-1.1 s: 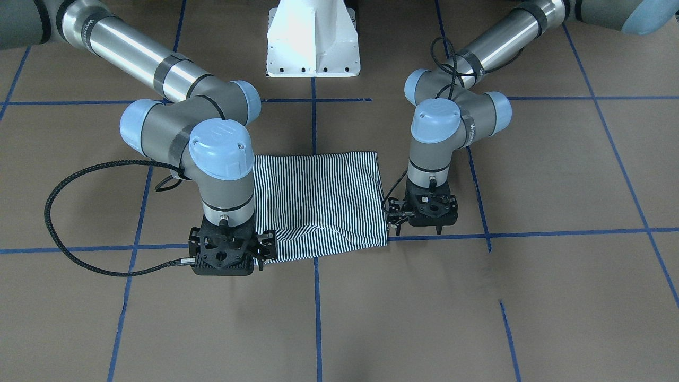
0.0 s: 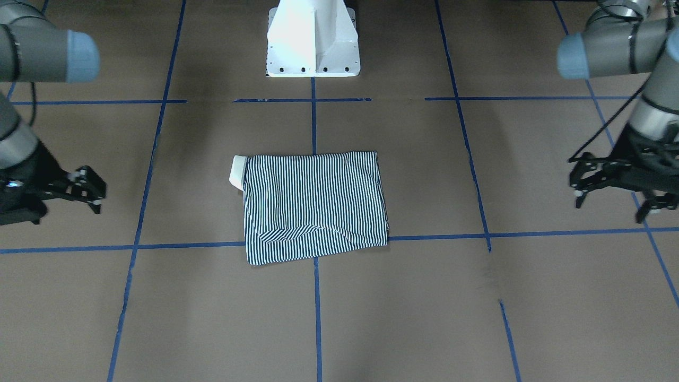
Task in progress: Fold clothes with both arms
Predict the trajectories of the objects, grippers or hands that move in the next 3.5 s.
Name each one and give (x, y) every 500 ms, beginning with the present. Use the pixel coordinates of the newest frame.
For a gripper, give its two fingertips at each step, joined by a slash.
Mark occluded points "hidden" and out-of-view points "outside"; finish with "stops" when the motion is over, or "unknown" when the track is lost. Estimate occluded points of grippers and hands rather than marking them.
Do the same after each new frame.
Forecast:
robot's left gripper: (632, 221)/(577, 207) outside outside outside stops
robot's right gripper: (102, 212)/(46, 222) outside outside outside stops

